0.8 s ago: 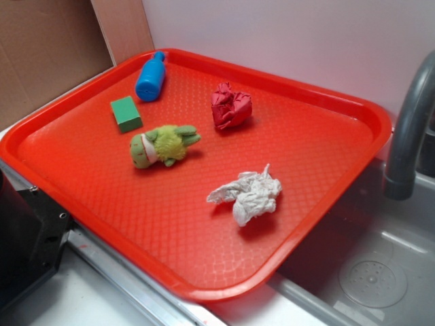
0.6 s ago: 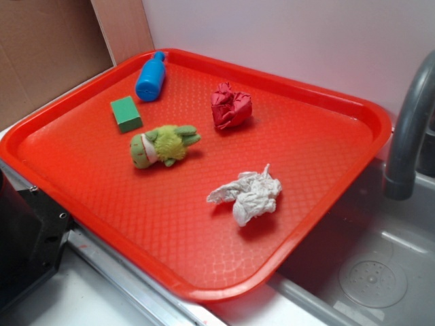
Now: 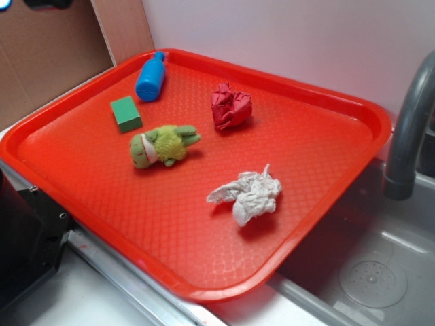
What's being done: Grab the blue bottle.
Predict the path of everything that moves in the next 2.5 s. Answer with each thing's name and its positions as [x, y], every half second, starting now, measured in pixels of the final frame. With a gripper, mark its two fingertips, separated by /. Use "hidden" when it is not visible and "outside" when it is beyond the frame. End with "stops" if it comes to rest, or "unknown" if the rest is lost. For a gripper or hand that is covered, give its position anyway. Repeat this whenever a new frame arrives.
blue plastic bottle: [151, 78] [151, 78] [151, 78] [150, 78] [146, 75] [141, 70]
robot's right gripper: [3, 7]/[54, 5] [58, 37]/[109, 25] [93, 56]/[138, 46] [123, 79]/[164, 73] [134, 84]/[170, 79] [132, 82]/[164, 78]

